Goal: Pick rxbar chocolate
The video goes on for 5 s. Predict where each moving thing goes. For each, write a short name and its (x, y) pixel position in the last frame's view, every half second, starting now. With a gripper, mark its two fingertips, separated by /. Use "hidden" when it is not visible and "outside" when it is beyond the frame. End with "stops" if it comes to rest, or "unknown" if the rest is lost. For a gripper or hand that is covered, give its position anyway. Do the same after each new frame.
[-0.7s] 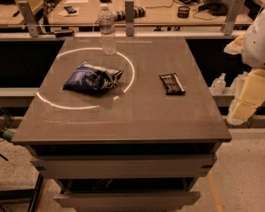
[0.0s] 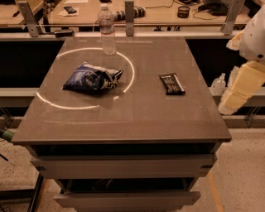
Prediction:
robot gripper: (224, 111)/(228, 45) (203, 84)/(228, 36) (186, 68)/(224, 36) (172, 63)/(218, 42) (161, 70)/(212, 53) (157, 72)/(209, 55) (154, 74)/(206, 57) (151, 77)/(203, 60) (149, 83)/(202, 67) (147, 86)/(200, 73) (146, 86)/(200, 77)

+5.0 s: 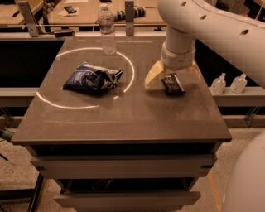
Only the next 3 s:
robot gripper: (146, 86)/(200, 77) (146, 86)/(198, 79) (147, 87)/(196, 81) (151, 87)/(190, 83) (158, 85)/(176, 83) (159, 83)/(177, 81) (162, 78)/(179, 77)

